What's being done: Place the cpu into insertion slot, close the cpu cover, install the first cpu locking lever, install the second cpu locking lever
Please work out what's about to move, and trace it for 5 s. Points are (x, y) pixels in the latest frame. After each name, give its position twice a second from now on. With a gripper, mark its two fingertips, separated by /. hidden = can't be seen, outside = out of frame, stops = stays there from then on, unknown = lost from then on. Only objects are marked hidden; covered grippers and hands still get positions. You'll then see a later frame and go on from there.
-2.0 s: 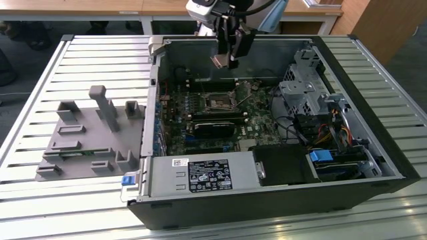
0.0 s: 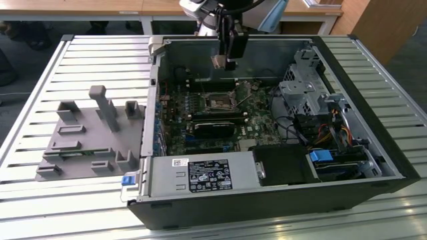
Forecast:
silver cpu chip: (222, 61) (222, 62) (222, 63) (222, 65) (222, 66) (222, 67) (222, 68) (222, 69) stops
gripper: (228, 75)/(223, 63) (228, 76)/(224, 64) (228, 77)/(224, 65) (228, 79)/(224, 67) (228, 80)/(224, 68) (228, 81)/(223, 69) (227, 82)/(223, 70) (227, 82)/(223, 70) stops

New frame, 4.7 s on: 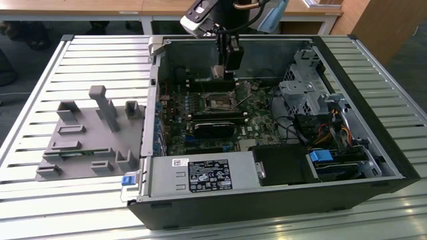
silver cpu chip: (222, 72) (222, 73) (222, 74) (222, 75) (221, 76) (221, 78) (221, 79) (221, 81) (221, 82) stops
gripper: (227, 85)/(223, 72) (226, 86)/(222, 74) (226, 87)/(222, 75) (226, 88)/(222, 75) (226, 89)/(222, 77) (226, 90)/(222, 78) (226, 91)/(222, 79) (225, 93)/(222, 81) (225, 95)/(222, 83) stops

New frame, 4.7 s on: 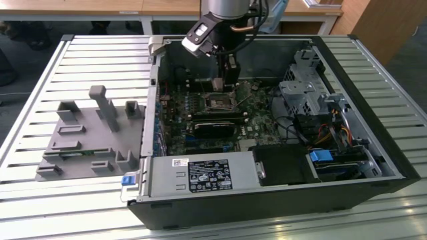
silver cpu chip: (221, 85) (220, 86) (220, 88) (220, 89) (220, 90) (220, 92) (220, 93) (220, 95) (220, 96) stops
gripper: (226, 96)/(222, 84) (225, 98)/(221, 86) (225, 99)/(221, 87) (224, 101)/(221, 89) (224, 102)/(221, 90) (224, 103)/(221, 92) (223, 105)/(220, 93) (223, 106)/(220, 94) stops

